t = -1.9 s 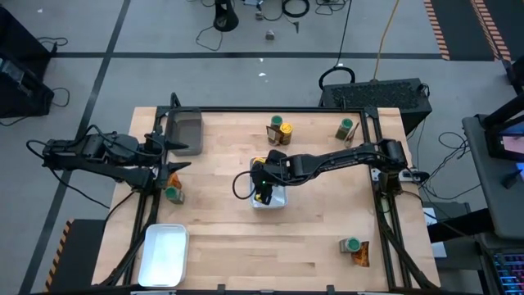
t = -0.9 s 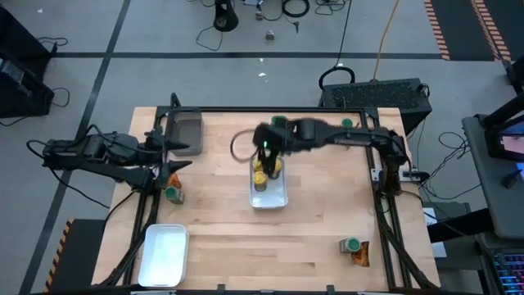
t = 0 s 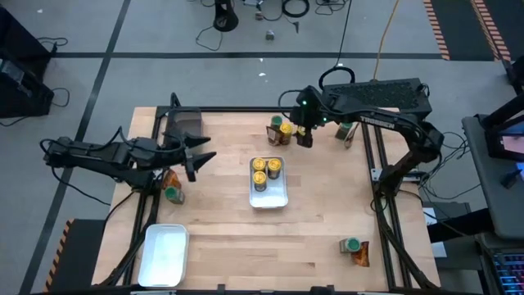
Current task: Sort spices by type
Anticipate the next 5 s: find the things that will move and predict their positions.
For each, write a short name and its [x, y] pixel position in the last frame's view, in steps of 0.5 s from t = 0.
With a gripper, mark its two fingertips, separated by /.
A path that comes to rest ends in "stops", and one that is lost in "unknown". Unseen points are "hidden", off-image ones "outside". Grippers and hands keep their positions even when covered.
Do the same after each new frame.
orange spice packet: [273, 136] [273, 136] [273, 136] [273, 136] [265, 137] stops
robot's right gripper: [292, 135]/[295, 121] [288, 133]/[289, 119] [285, 135]/[287, 122] [284, 136]/[286, 124] [287, 132]/[289, 125] [291, 127]/[293, 122] [285, 130]/[292, 116] [282, 133]/[290, 120] stops

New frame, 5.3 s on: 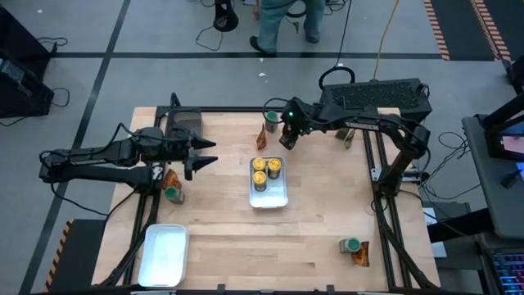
yellow-lidded spice jar: hidden [286, 156] [277, 180] [272, 187] hidden hidden hidden [273, 183] stops
robot's left gripper: [217, 144]/[218, 158] [217, 146]/[218, 161] [218, 151]/[217, 166] [218, 157]/[214, 173] [218, 157]/[215, 173] [218, 156]/[215, 171] [218, 154]/[216, 169] [218, 153]/[216, 168] [218, 152]/[217, 166] [217, 151]/[217, 165] [215, 148]/[217, 160]
robot's right gripper: [284, 133]/[290, 126] [283, 151]/[287, 142] [272, 185]/[277, 175] [268, 189]/[275, 180] [268, 182]/[275, 174] [267, 183]/[274, 173] [267, 186]/[274, 173] [278, 159]/[287, 146] [275, 118]/[283, 106] [271, 115]/[278, 104] [279, 121]/[287, 110]

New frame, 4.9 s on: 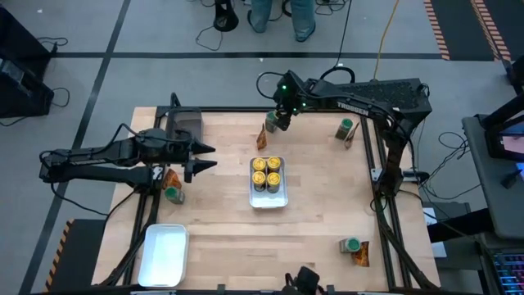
orange spice packet: [261, 138] [261, 138] [261, 138] [261, 138] [261, 138] [261, 138] [261, 138] [261, 136] [249, 128] [213, 116] [193, 115]
robot's left gripper: [216, 150]/[217, 163] [223, 150]/[227, 163] [244, 137]/[251, 147] [258, 130]/[267, 140] [256, 128]/[266, 137] [257, 134]/[267, 143] [258, 134]/[267, 142] [264, 143]/[264, 143] [253, 128]/[253, 128] [210, 111]/[210, 111] [185, 116]/[185, 116]
robot's right gripper: [276, 118]/[283, 107] [293, 140]/[300, 128] [303, 154]/[313, 141] [311, 161]/[321, 148] [312, 164]/[322, 151] [312, 164]/[322, 151] [312, 163]/[322, 149] [312, 163]/[322, 149] [312, 159]/[321, 145] [305, 159]/[314, 144] [303, 158]/[311, 144]

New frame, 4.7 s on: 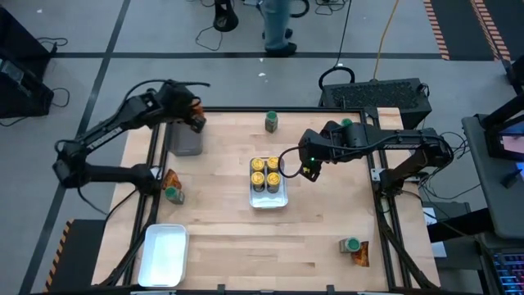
orange spice packet: [196, 111] [190, 117] [190, 119] [194, 121] stops
robot's left gripper: [195, 111]/[195, 112] [183, 118]/[183, 118] [188, 114]/[188, 114] [192, 117]/[192, 117] [191, 119]/[194, 119] [188, 115]/[197, 116] [187, 117]/[196, 120] [190, 115]/[196, 120] [226, 138]/[228, 150] [236, 141]/[237, 154] [235, 141]/[237, 153]
robot's right gripper: [305, 159]/[314, 144] [302, 159]/[311, 144] [302, 159]/[310, 144] [301, 159]/[309, 144] [301, 159]/[309, 144] [301, 159]/[309, 144] [301, 159]/[309, 144] [299, 158]/[307, 143] [310, 180]/[318, 165] [327, 147]/[340, 138] [344, 133]/[359, 130]

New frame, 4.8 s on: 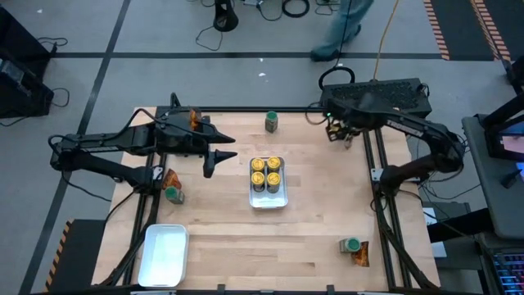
brown spice packet: [350, 137] [350, 137] [350, 138] [352, 140] [353, 143] [353, 143] [354, 143] hidden hidden hidden [295, 152]
robot's left gripper: [236, 141]/[237, 154] [235, 141]/[237, 153] [235, 140]/[237, 152] [235, 140]/[237, 152] [235, 140]/[237, 152] [235, 140]/[237, 152] [235, 140]/[237, 152] [235, 140]/[237, 152] [235, 140]/[237, 152] [241, 147]/[242, 159] [274, 146]/[274, 158]
robot's right gripper: [343, 133]/[358, 128] [345, 135]/[359, 132] [351, 135]/[358, 134] [353, 135]/[353, 135] [352, 133]/[352, 133] [351, 133]/[356, 131] [344, 142]/[356, 138] [349, 151]/[357, 148] [349, 152]/[350, 152] [323, 145]/[323, 145] [296, 158]/[296, 158]

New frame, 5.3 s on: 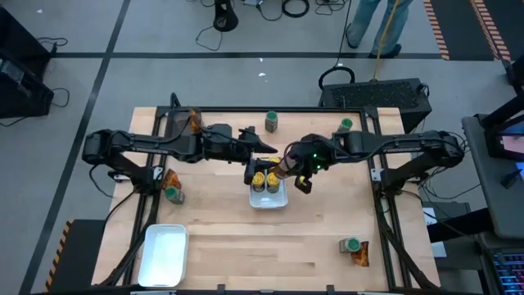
brown spice packet: [283, 167] [277, 170] [270, 172] [265, 174] [266, 172] [251, 143] [208, 116] [208, 124] [195, 118] [179, 115] [176, 124]
robot's left gripper: [278, 152]/[278, 164] [277, 155]/[277, 167] [276, 161]/[275, 172] [275, 165]/[275, 169] [274, 167]/[274, 167] [252, 138]/[252, 138] [205, 108]/[205, 108] [202, 113]/[202, 113] [204, 122]/[204, 122] [172, 107]/[172, 107] [172, 115]/[172, 115]
robot's right gripper: [288, 172]/[288, 171] [275, 181]/[275, 180] [272, 179]/[272, 178] [270, 178]/[270, 178] [270, 180]/[271, 176] [282, 172]/[285, 161] [284, 168]/[287, 157] [283, 166]/[286, 156] [270, 161]/[274, 150] [268, 169]/[271, 158] [267, 171]/[271, 161]

